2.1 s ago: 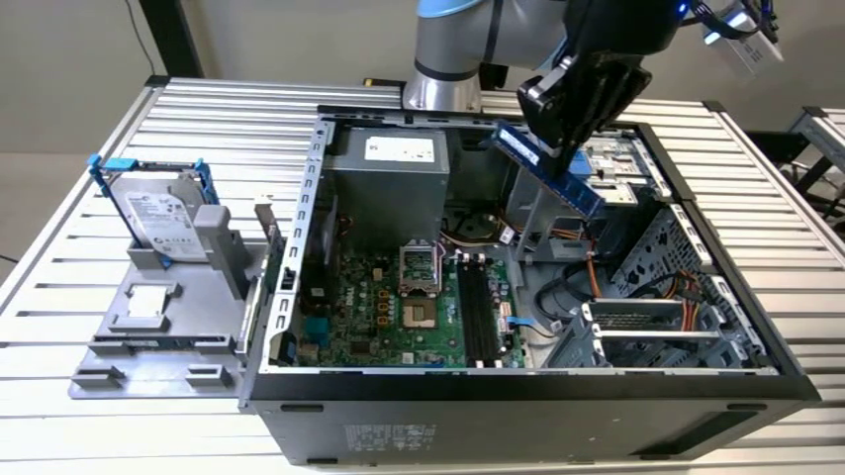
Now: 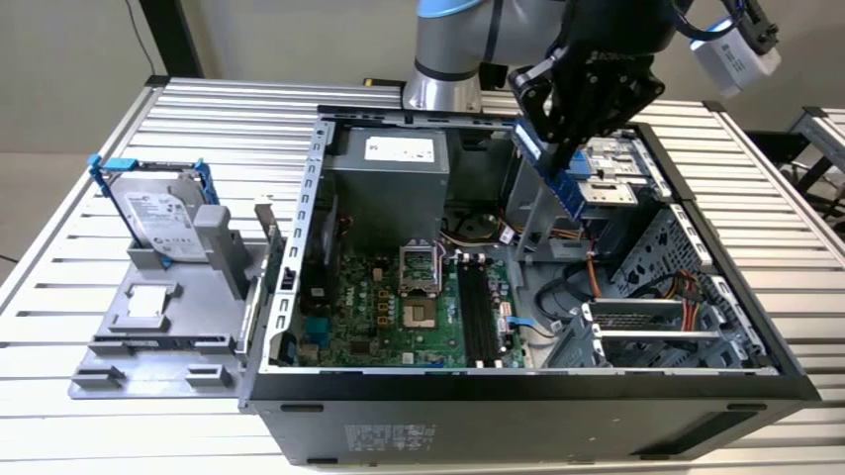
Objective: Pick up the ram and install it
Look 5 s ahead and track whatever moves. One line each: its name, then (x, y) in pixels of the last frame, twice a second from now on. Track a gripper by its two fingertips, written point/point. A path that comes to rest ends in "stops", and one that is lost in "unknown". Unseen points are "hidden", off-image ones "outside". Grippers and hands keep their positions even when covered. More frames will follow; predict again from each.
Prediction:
blue RAM stick: (549, 170) (549, 171) (549, 172) (548, 172) (548, 173) (547, 177) (546, 181) (544, 185) (543, 190) (541, 197) (539, 205)
gripper: (550, 171)/(550, 171) (550, 171)/(550, 171) (550, 171)/(550, 171) (550, 171)/(550, 171) (548, 175)/(548, 175) (546, 179)/(546, 179) (544, 185)/(544, 185) (544, 192)/(544, 192) (543, 200)/(543, 200) (541, 207)/(541, 207) (539, 213)/(539, 213)

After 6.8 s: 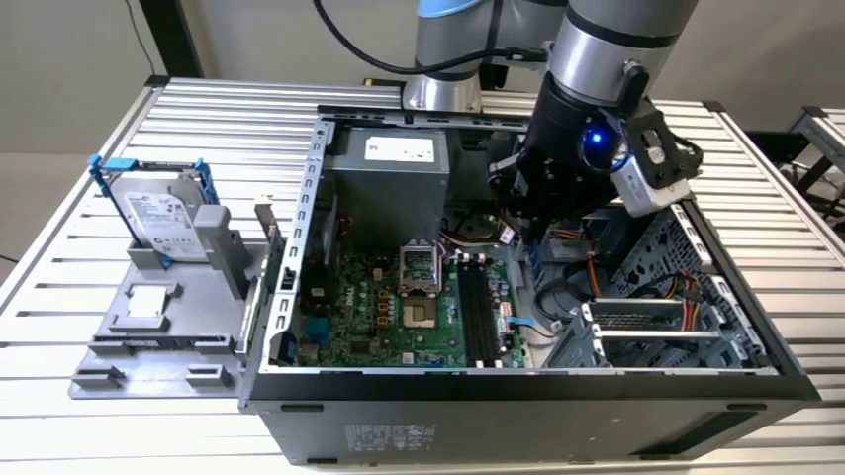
blue RAM stick: (529, 232) (525, 241) (520, 250) (516, 258) (515, 263) (514, 267) (511, 273) (507, 280) (504, 287) (500, 294) (500, 297)
gripper: (531, 238)/(531, 238) (529, 246)/(529, 246) (521, 254)/(521, 254) (514, 259)/(514, 259) (512, 266)/(512, 266) (513, 269)/(513, 269) (510, 274)/(510, 274) (507, 281)/(507, 281) (505, 288)/(505, 288) (503, 294)/(503, 294) (502, 296)/(502, 296)

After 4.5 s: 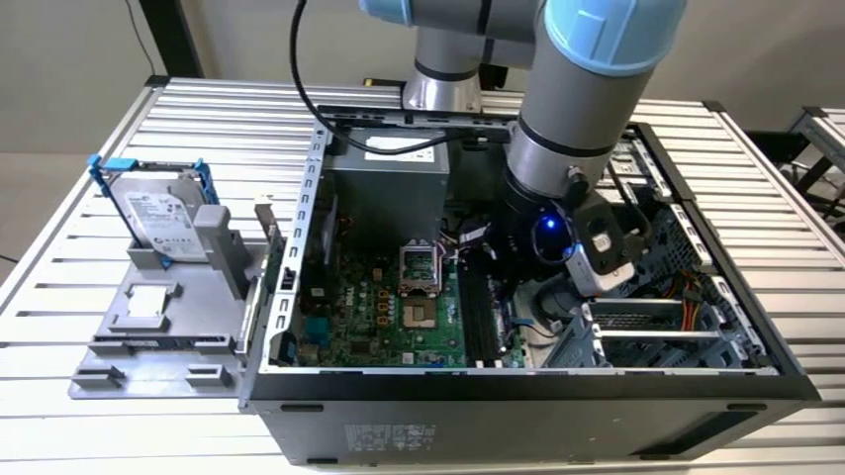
blue RAM stick: (500, 294) (500, 297) (498, 300) (496, 303) (496, 304) stops

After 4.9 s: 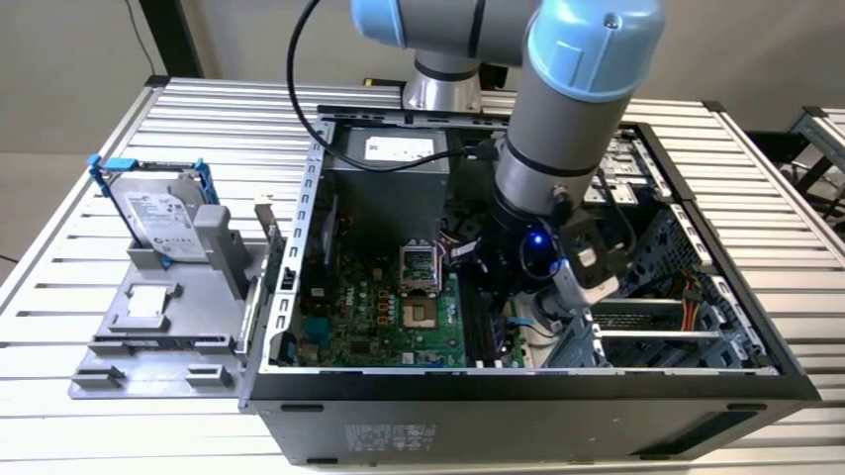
gripper: (494, 306)/(494, 306) (493, 308)/(493, 308) (492, 310)/(492, 310) (530, 305)/(458, 302) (535, 296)/(460, 293) (538, 291)/(462, 287) (498, 295)/(498, 295) stops

